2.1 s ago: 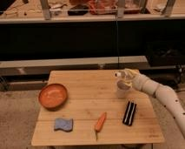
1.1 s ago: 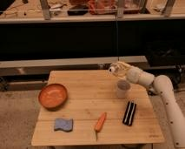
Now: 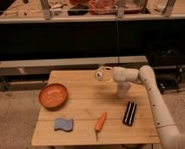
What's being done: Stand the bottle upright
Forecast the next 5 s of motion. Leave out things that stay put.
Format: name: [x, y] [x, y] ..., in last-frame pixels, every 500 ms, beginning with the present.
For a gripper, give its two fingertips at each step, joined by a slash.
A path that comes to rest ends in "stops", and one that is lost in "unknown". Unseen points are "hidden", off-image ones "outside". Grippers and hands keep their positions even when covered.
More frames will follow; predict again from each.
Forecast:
clear plastic bottle with white cap: [100, 73] [103, 79] [104, 82] [100, 87] [96, 89] [93, 90] [95, 91] [96, 91] [96, 91] [94, 92] [94, 92]
translucent plastic cup: [123, 89] [123, 89] [123, 89] [123, 89] [123, 89] [124, 89] [126, 89] stops
robot's right gripper: [99, 75]/[99, 73] [102, 80]/[102, 79] [103, 83]/[103, 81] [100, 87]/[100, 86] [96, 89]/[96, 88] [93, 91]/[92, 90] [95, 92]/[95, 90] [96, 92]/[95, 90] [95, 91]/[94, 90] [92, 94]/[92, 92] [94, 92]/[93, 90]

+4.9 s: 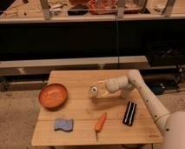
clear plastic bottle with white cap: [94, 92] [93, 94] [92, 96] [91, 97] [92, 100] [94, 102] [95, 100] [94, 99] [93, 99] [91, 100] [90, 102]
robot's right gripper: [93, 92]/[93, 91] [96, 90]/[96, 89] [93, 92]/[93, 90] [90, 97]/[90, 95] [92, 101]/[92, 99] [94, 101]/[94, 100] [95, 99]/[95, 97] [95, 98]/[95, 96] [92, 98]/[92, 96] [90, 98]/[90, 97] [90, 100]/[90, 99]

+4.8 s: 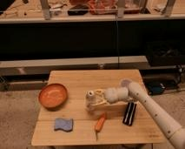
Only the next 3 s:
clear plastic bottle with white cap: [90, 101] [90, 103] [89, 105] [89, 106] [89, 105] stops
robot's right gripper: [90, 99]/[90, 98] [89, 101]/[89, 100] [89, 102]/[89, 101] [88, 106]/[88, 99] [90, 112]/[88, 93] stops

